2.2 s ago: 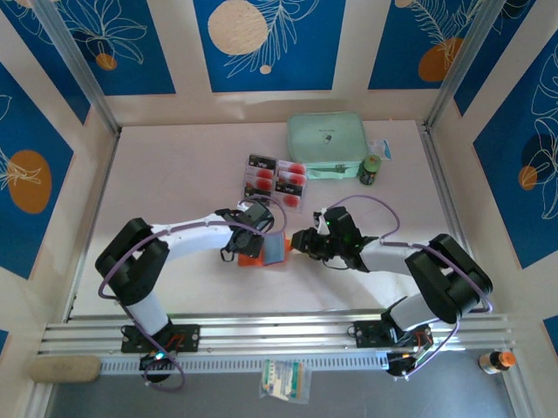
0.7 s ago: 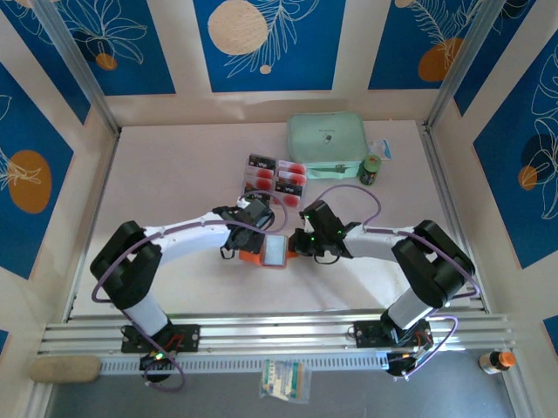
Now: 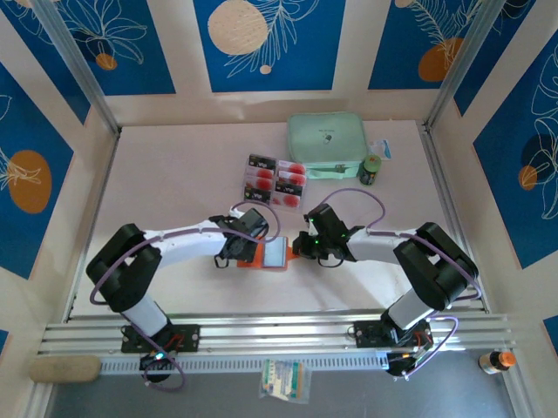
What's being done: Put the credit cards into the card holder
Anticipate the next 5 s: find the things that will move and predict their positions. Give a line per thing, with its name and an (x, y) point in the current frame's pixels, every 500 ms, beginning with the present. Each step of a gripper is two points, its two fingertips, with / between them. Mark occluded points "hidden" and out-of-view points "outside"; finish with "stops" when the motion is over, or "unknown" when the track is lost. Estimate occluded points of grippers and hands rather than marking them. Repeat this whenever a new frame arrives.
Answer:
robot's left gripper: (214, 242)/(244, 250) (215, 243)/(245, 251) (217, 242)/(246, 250) (230, 232)/(261, 237) (261, 232)/(290, 227) (255, 249)/(282, 241) (253, 250)/(280, 246) (247, 246)/(275, 248) (250, 239)/(278, 241) (251, 243)/(279, 240) (247, 244)/(275, 243)
robot's right gripper: (296, 249)/(296, 249) (294, 246)/(294, 246) (279, 245)/(279, 245) (281, 251)/(281, 251) (285, 253)/(285, 253) (289, 252)/(289, 252) (290, 252)/(290, 252) (295, 254)/(295, 254) (292, 240)/(292, 240) (289, 238)/(289, 238) (296, 244)/(296, 244)

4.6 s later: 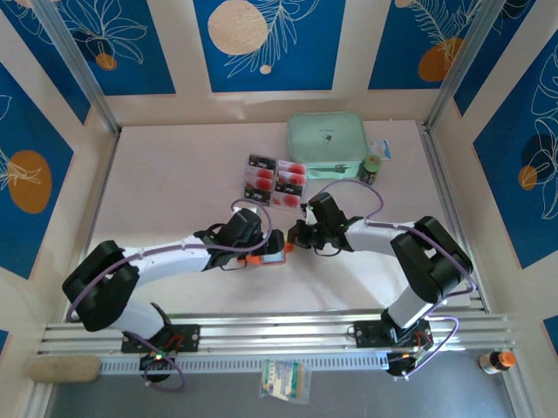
robot's left gripper: (251, 243)/(278, 240) (246, 245)/(274, 245) (242, 244)/(271, 249) (241, 244)/(269, 250) (241, 244)/(269, 250) (240, 245)/(268, 251) (239, 247)/(262, 251) stops
robot's right gripper: (289, 239)/(289, 239) (296, 244)/(296, 244) (294, 240)/(294, 240) (280, 230)/(280, 230) (280, 238)/(280, 238) (276, 239)/(276, 239) (275, 238)/(276, 238) (273, 235)/(279, 236) (271, 236)/(278, 238) (268, 235)/(274, 238) (273, 235)/(277, 236)

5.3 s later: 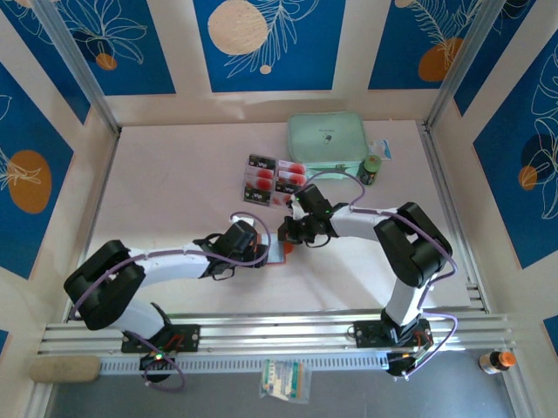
robot's left gripper: (236, 247)/(261, 251) (235, 247)/(262, 251) (236, 249)/(258, 252) (234, 250)/(256, 253) (232, 249)/(256, 252) (231, 248)/(256, 252) (230, 247)/(256, 251) (220, 232)/(250, 234) (209, 236)/(240, 237) (210, 244)/(240, 246) (208, 249)/(238, 251)
robot's right gripper: (280, 238)/(280, 238) (274, 242)/(274, 242) (271, 242)/(271, 242) (267, 233)/(274, 234) (265, 236)/(272, 239) (262, 237)/(269, 239) (259, 236)/(266, 239) (248, 227)/(256, 230) (230, 226)/(238, 230) (230, 229)/(239, 233) (240, 220)/(249, 224)

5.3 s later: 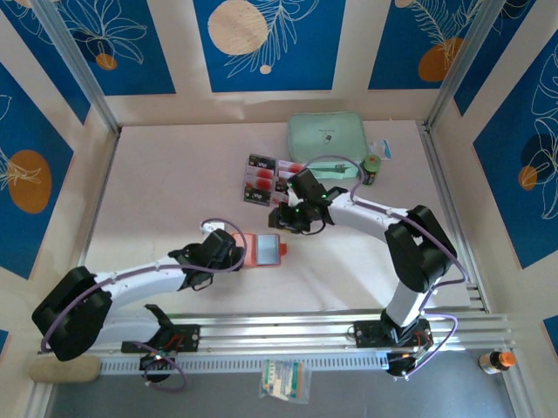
clear display stand with cards: (275, 183) (275, 183) (275, 183) (275, 183) (275, 183) (275, 183) (286, 184) (301, 191) (306, 195) stops
white and red credit card: (286, 200) (286, 200) (286, 200) (286, 200) (286, 200) (287, 200) (298, 201) (311, 209) (316, 212) stops
robot's right gripper: (271, 226)/(279, 228) (286, 242)/(294, 242) (299, 224)/(308, 225) (307, 187)/(319, 189) (307, 193)/(318, 195) (306, 194)/(316, 196) (318, 196)/(328, 198) (334, 207)/(344, 210) (323, 197)/(334, 199) (304, 200)/(312, 197) (315, 209)/(322, 205)

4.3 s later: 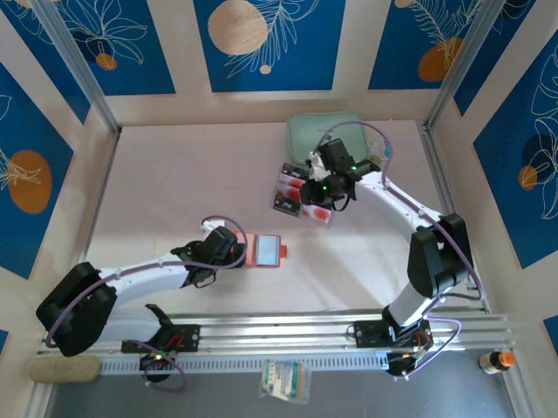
white and red credit card: (316, 212) (316, 212) (316, 212) (316, 212) (312, 213) hidden (286, 207) (276, 231) (261, 235) stops
robot's left gripper: (207, 251)/(237, 250) (207, 251)/(237, 250) (207, 251)/(237, 250) (207, 251)/(237, 250) (207, 251)/(237, 250) (208, 248)/(238, 246) (217, 233)/(248, 235) (210, 239)/(240, 242) (202, 249)/(232, 251) (202, 249)/(232, 250) (206, 241)/(236, 243)
robot's right gripper: (306, 198)/(315, 196) (312, 207)/(320, 203) (316, 210)/(323, 205) (316, 209)/(319, 207) (313, 209)/(313, 209) (306, 206)/(306, 206) (294, 199)/(294, 199) (283, 233)/(283, 233) (268, 233)/(268, 233) (268, 231)/(268, 231) (275, 234)/(275, 234)

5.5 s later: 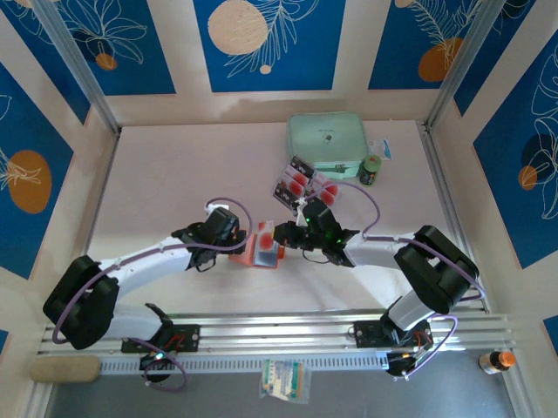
white and red credit card: (266, 236) (264, 236) (261, 238) (256, 240) (256, 240) (256, 241) (255, 243) (255, 247) (255, 249) (253, 250) (251, 252)
robot's left gripper: (206, 235)/(237, 237) (203, 244)/(234, 246) (201, 250)/(231, 251) stops
robot's right gripper: (274, 233)/(274, 233) (271, 234)/(271, 234) (268, 236)/(268, 236) (264, 236)/(264, 236) (263, 236)/(263, 236) (264, 239)/(264, 239) (264, 240)/(264, 240) (262, 243)/(262, 243) (264, 247)/(264, 247) (262, 248)/(262, 248) (256, 249)/(257, 249)

